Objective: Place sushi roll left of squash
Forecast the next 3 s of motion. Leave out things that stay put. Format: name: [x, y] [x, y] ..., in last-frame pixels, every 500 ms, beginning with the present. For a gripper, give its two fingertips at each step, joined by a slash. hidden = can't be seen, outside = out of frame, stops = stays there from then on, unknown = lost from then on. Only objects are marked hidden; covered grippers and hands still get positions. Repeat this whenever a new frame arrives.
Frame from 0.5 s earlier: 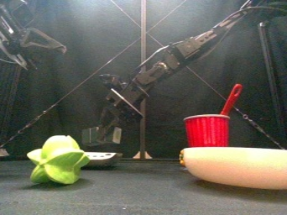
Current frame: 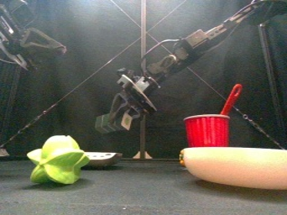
dark green sushi roll: [113, 123] [129, 128] [144, 133] [155, 137] [160, 148] [159, 160] [158, 160]
robot's right gripper: [113, 114]/[124, 123] [126, 120]/[138, 125] [139, 128]/[153, 131] [152, 136]/[168, 138] [154, 145]/[171, 147] [150, 144]/[171, 146] [145, 152]/[167, 155]

